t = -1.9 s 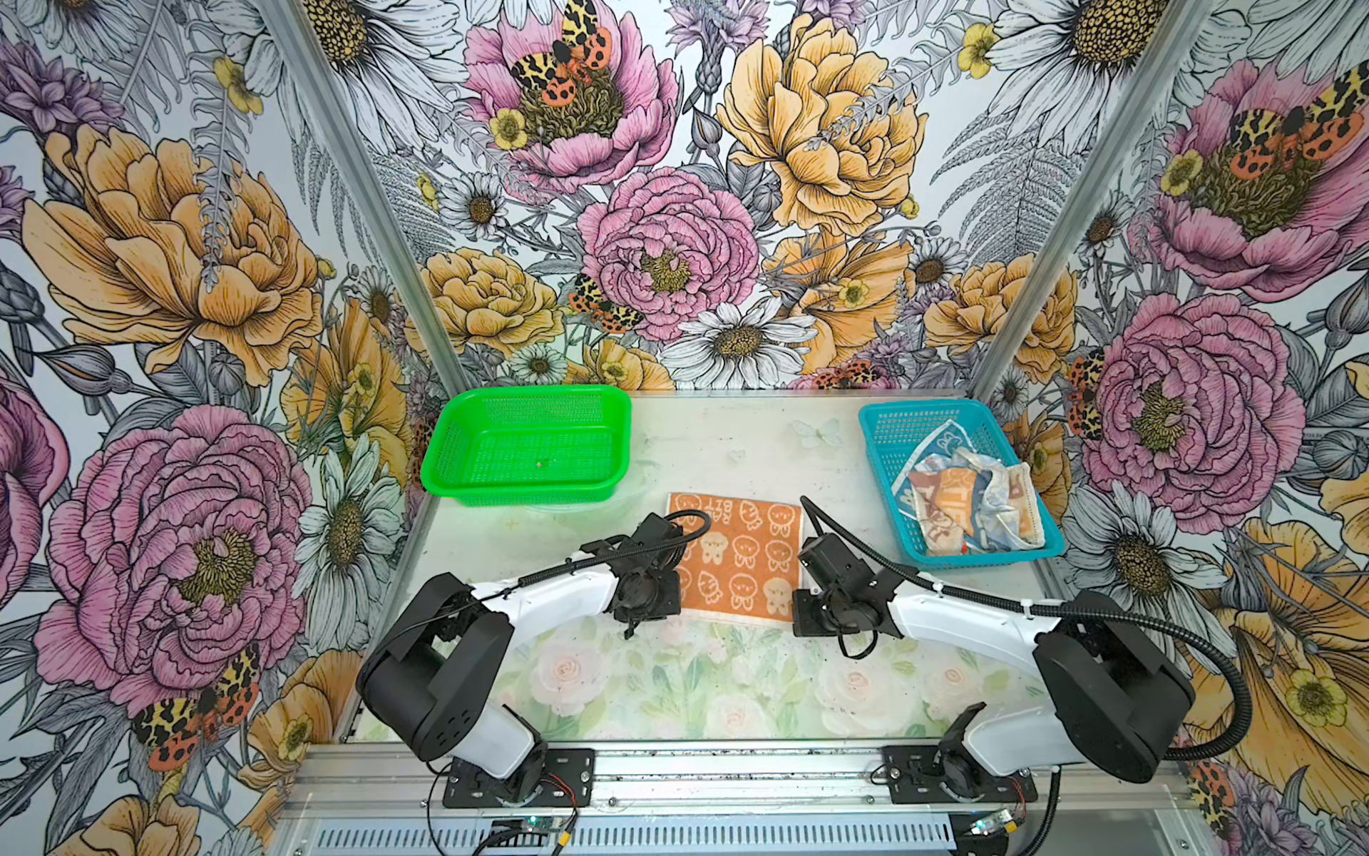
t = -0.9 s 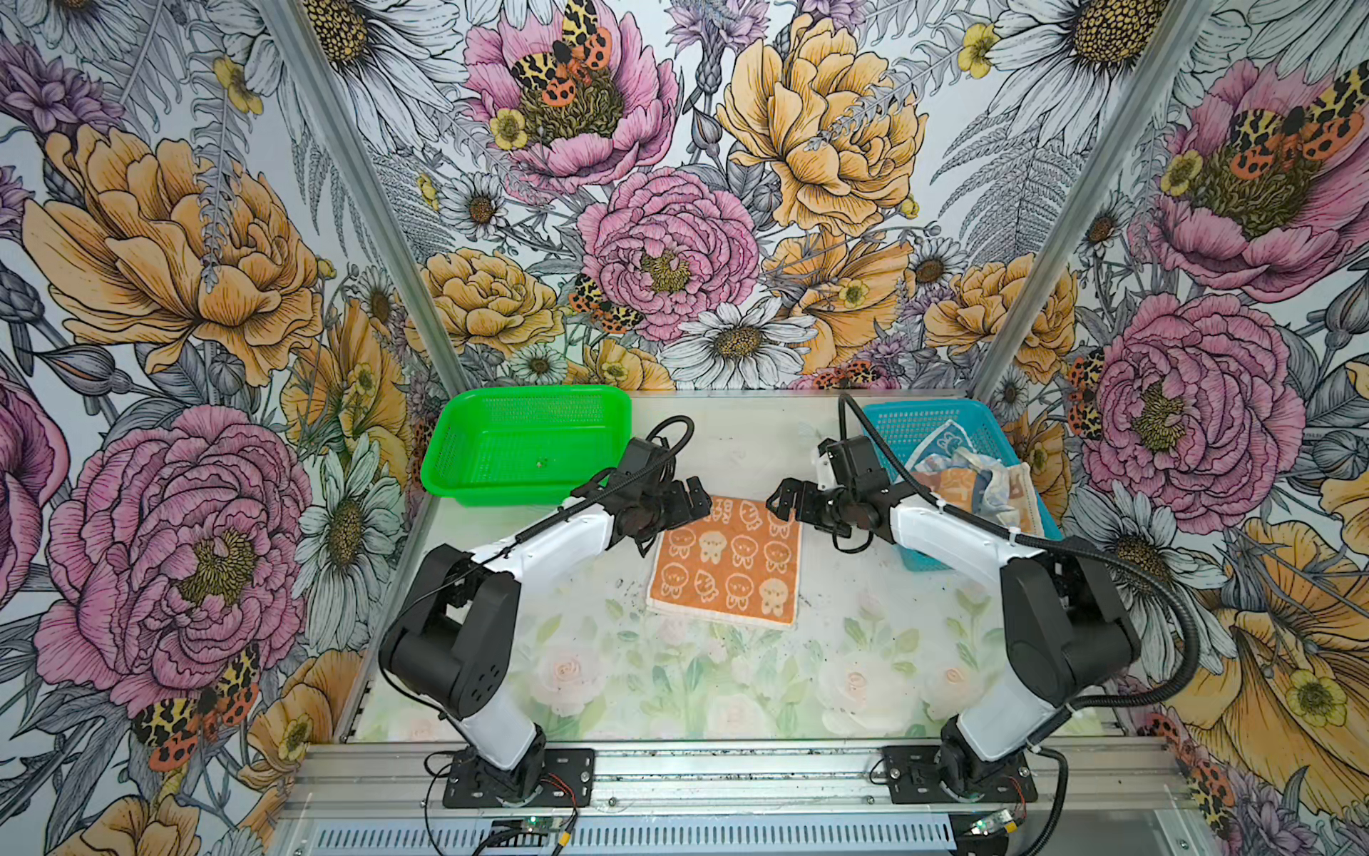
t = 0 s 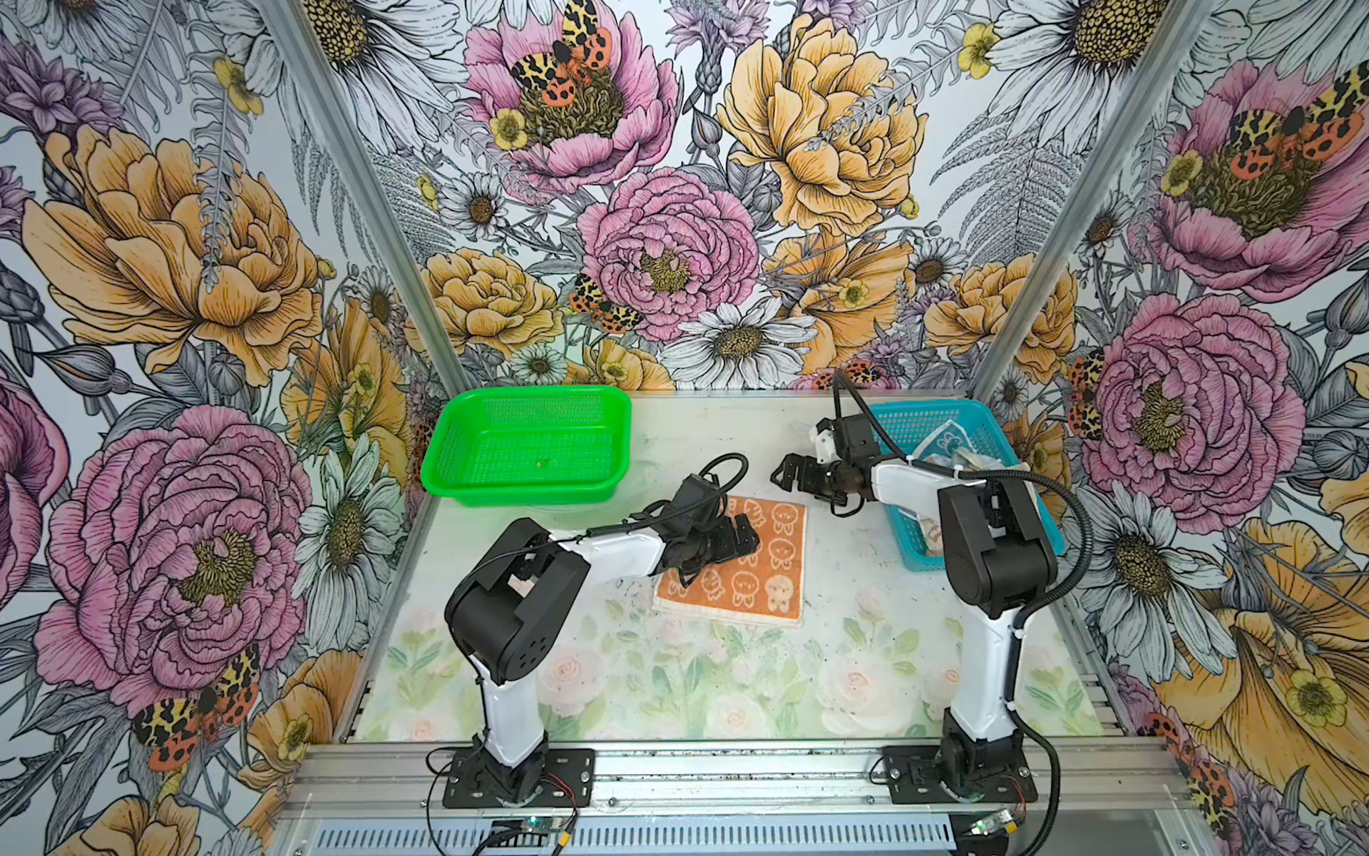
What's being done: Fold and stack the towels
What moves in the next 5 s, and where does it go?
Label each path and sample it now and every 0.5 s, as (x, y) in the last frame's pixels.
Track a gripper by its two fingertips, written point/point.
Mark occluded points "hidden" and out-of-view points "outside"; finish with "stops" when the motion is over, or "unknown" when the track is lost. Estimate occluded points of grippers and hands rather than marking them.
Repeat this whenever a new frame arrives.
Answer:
left gripper: (755, 548)/(744, 518) (747, 518)/(738, 488) (736, 524)/(729, 494) (734, 524)/(729, 494) (737, 504)/(732, 475) (738, 486)/(733, 462) (719, 489)/(716, 472) (699, 492)/(699, 481) (691, 490)/(691, 481) (691, 490)/(691, 481) (686, 500)/(686, 491)
right gripper: (772, 481)/(785, 456) (783, 496)/(796, 471) (794, 507)/(802, 492) (798, 503)/(801, 491) (804, 496)/(804, 486) (806, 492)/(806, 484) (806, 492)/(806, 484) (806, 492)/(806, 484) (806, 492)/(806, 484) (806, 492)/(806, 484) (808, 507)/(808, 498)

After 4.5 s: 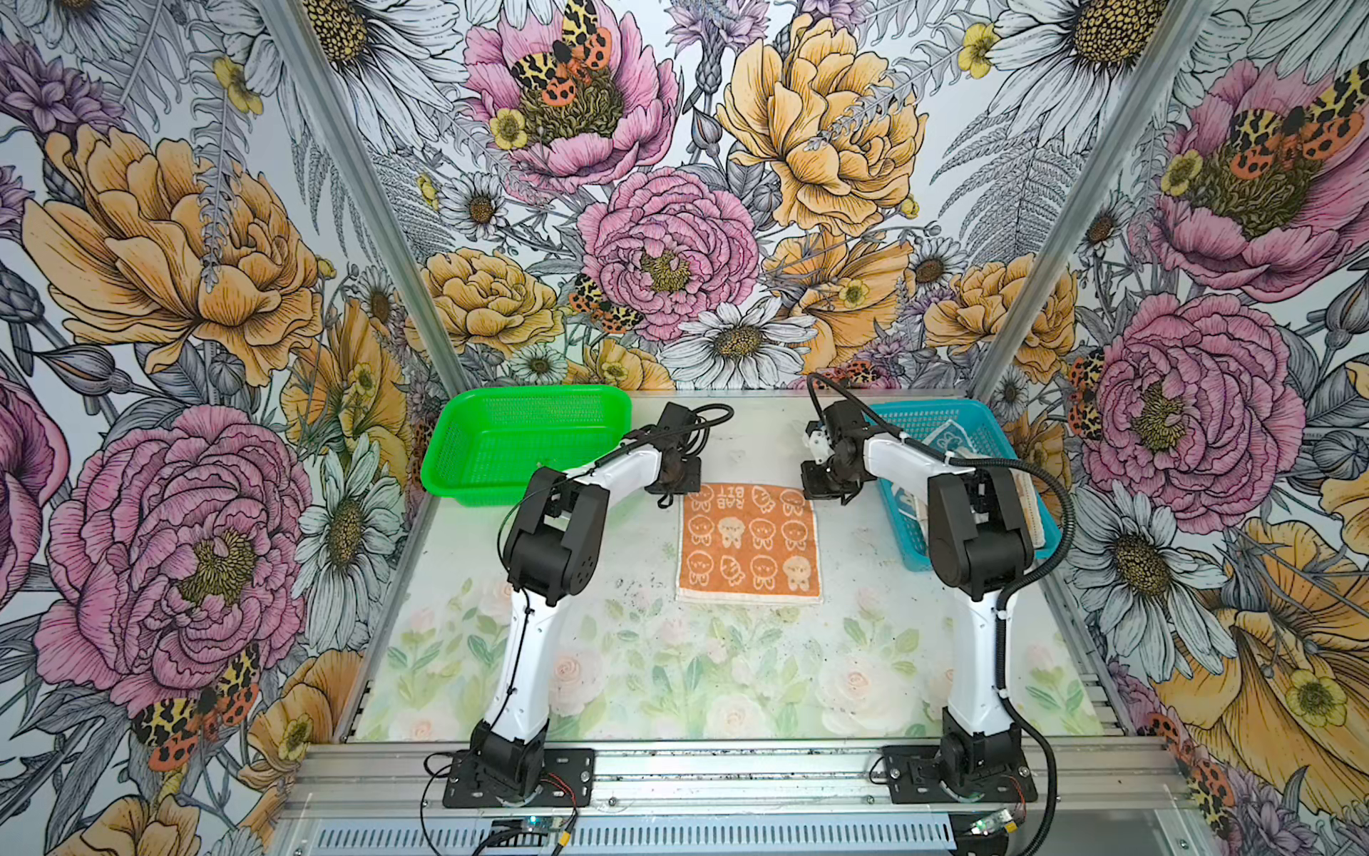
left gripper: (691, 490)/(691, 481) (686, 500)/(686, 491) (681, 510)/(681, 500) (680, 529)/(680, 519) (682, 555)/(682, 544) (682, 568)/(682, 557) (685, 578)/(685, 568) (687, 580)/(687, 569) (719, 556)/(715, 521) (731, 584)/(727, 550) (723, 583)/(720, 548)
right gripper: (806, 492)/(806, 484) (808, 507)/(808, 498) (810, 522)/(810, 512) (812, 540)/(812, 529) (815, 561)/(815, 550) (816, 574)/(816, 563) (817, 580)/(817, 570) (815, 588)/(815, 577) (801, 573)/(807, 542) (778, 593)/(791, 561) (780, 590)/(791, 558)

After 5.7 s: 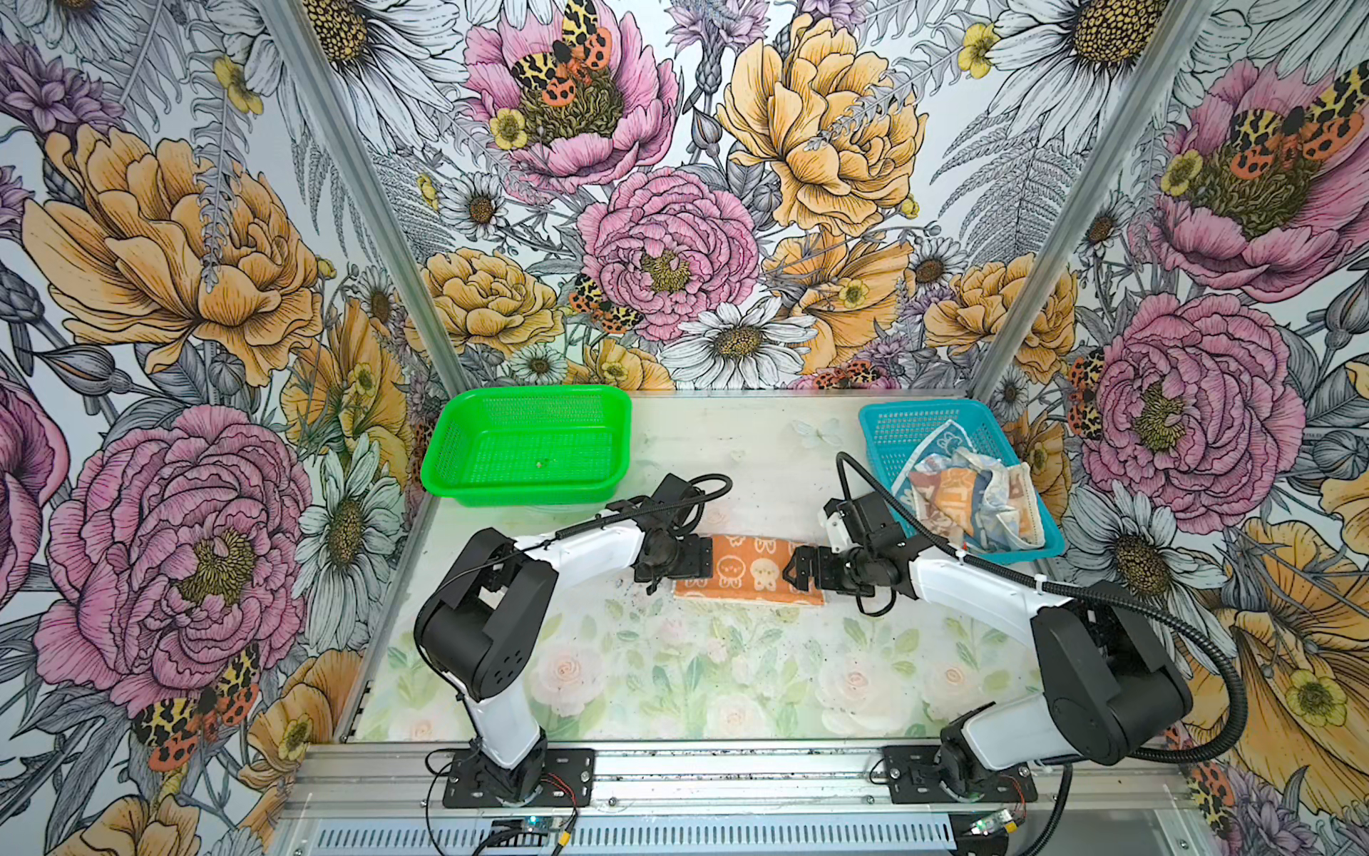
orange patterned towel: (749, 567) (749, 567) (742, 560) (706, 519) (663, 458) (626, 444) (592, 436) (569, 453) (558, 458) (550, 457) (543, 456)
left gripper: (710, 578)/(710, 541) (708, 575)/(709, 547) (700, 560)/(703, 545) (672, 495)/(678, 488) (640, 437)/(648, 432) (593, 433)/(602, 430) (554, 432)/(563, 430) (546, 442)/(556, 440) (537, 449)/(548, 447) (530, 450)/(541, 448) (521, 443)/(544, 440)
right gripper: (785, 582)/(794, 550) (781, 582)/(791, 550) (776, 576)/(785, 544) (759, 540)/(771, 511) (725, 492)/(742, 464) (712, 491)/(728, 462) (700, 489)/(714, 460) (689, 487)/(704, 457) (682, 489)/(697, 459) (684, 494)/(699, 464) (703, 490)/(717, 460)

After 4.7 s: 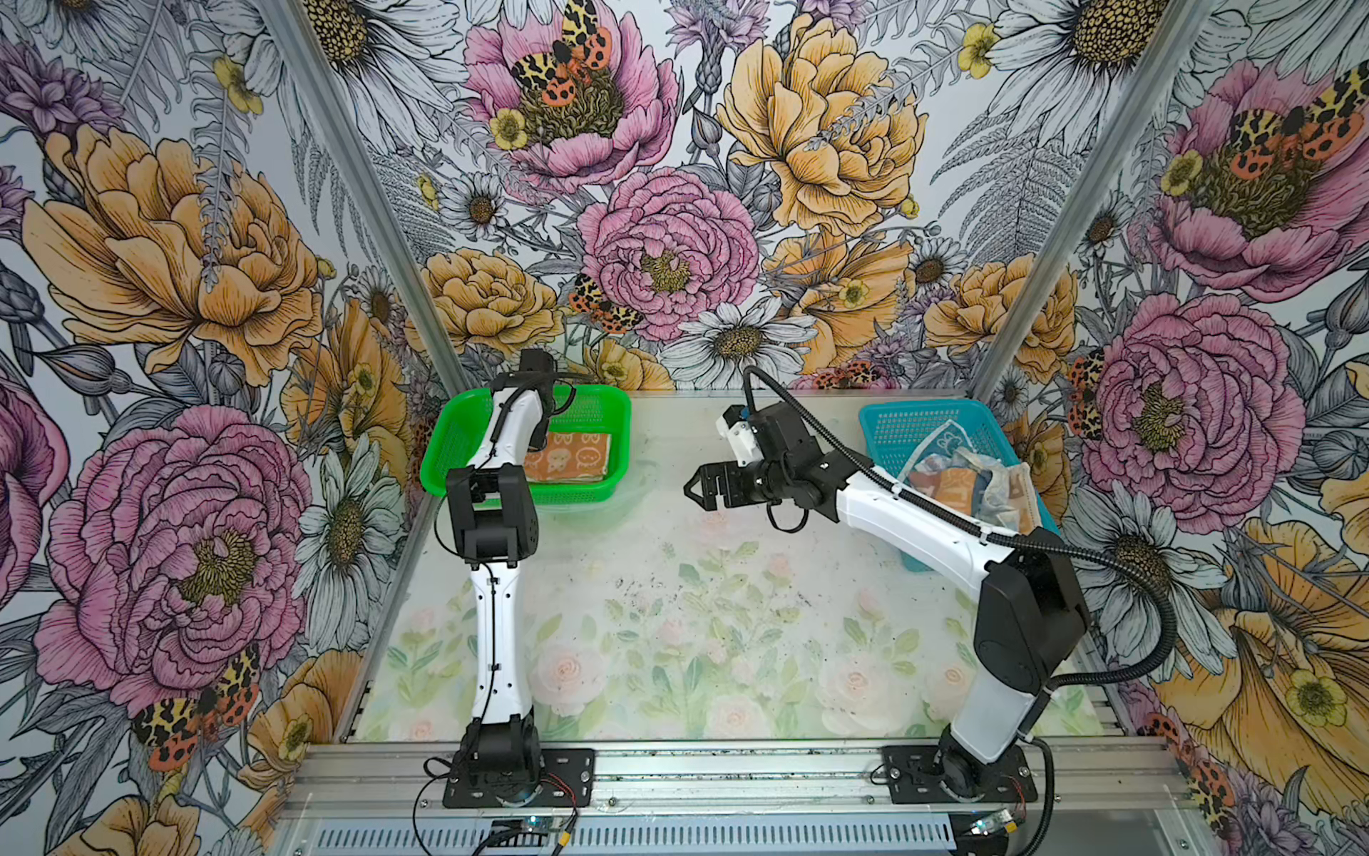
multicolored lettered towel: (973, 505) (973, 505) (973, 505) (973, 505) (973, 505) (973, 505) (969, 505) (964, 502) (948, 483) (877, 457) (793, 459)
left gripper: (528, 449)/(539, 447) (516, 437)/(548, 434) (702, 394)/(723, 383) (814, 454)/(831, 433) (825, 479)/(842, 458) (826, 484)/(843, 463) (832, 497)/(849, 474) (830, 505)/(845, 481) (804, 469)/(817, 445) (753, 448)/(762, 420) (706, 462)/(707, 425)
right gripper: (684, 496)/(699, 467) (719, 484)/(732, 454) (905, 473)/(918, 439) (951, 513)/(964, 487) (961, 528)/(972, 508) (962, 531)/(972, 512) (948, 533)/(954, 516) (948, 530)/(955, 519) (930, 447)/(936, 439) (857, 381)/(862, 374) (771, 376)/(775, 367)

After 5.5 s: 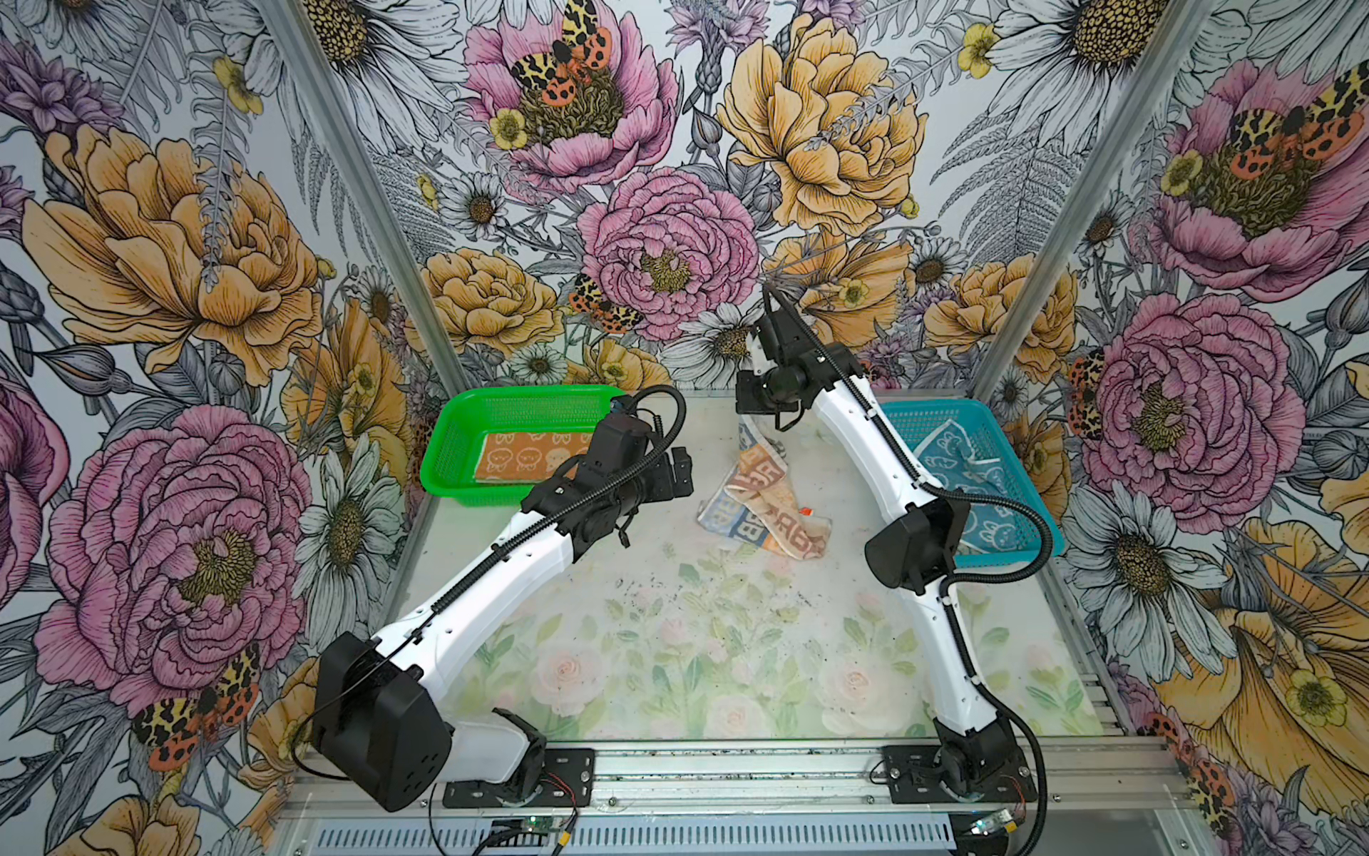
multicolored lettered towel: (764, 503) (769, 503) (782, 480) (787, 477) (782, 481) (777, 480) (771, 476) (772, 486) stops
left gripper: (691, 492)/(687, 452) (729, 534)/(725, 497) (751, 547)/(749, 510) (755, 549)/(753, 511) (729, 533)/(726, 496) (723, 532)/(719, 496) (711, 533)/(705, 496) (704, 530)/(696, 493) (717, 537)/(713, 499) (747, 541)/(744, 506) (759, 543)/(759, 514)
right gripper: (740, 415)/(744, 407) (766, 426)/(770, 417) (803, 394)/(807, 384) (804, 388)/(811, 364) (796, 492)/(800, 461) (787, 553)/(784, 526) (773, 559)/(769, 544) (788, 509)/(791, 496) (794, 505)/(801, 481) (788, 526)/(796, 497) (790, 528)/(798, 505)

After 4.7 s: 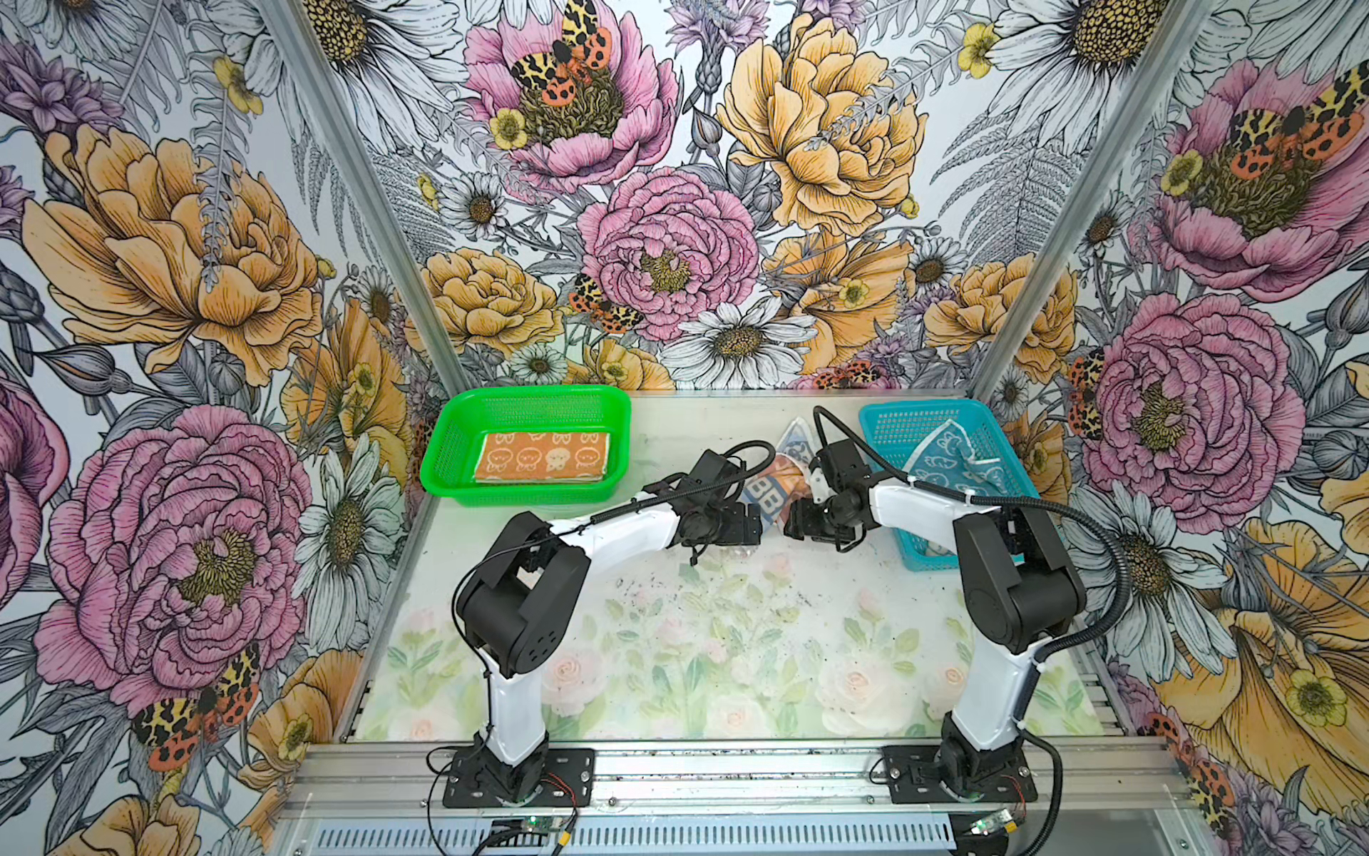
multicolored lettered towel: (774, 490) (777, 490) (777, 488) (768, 488) (754, 496) stops
left gripper: (759, 541)/(757, 507) (756, 541)/(757, 519) (741, 527)/(743, 515) (714, 504)/(714, 493) (700, 501)/(698, 490) (701, 506)/(698, 489) (703, 504)/(699, 476) (705, 511)/(702, 477) (709, 528)/(708, 495) (712, 546)/(714, 514) (704, 544)/(706, 529)
right gripper: (785, 533)/(794, 505) (794, 526)/(801, 507) (803, 521)/(807, 509) (815, 517)/(816, 506) (812, 511)/(815, 501) (801, 516)/(807, 500) (795, 523)/(805, 499) stops

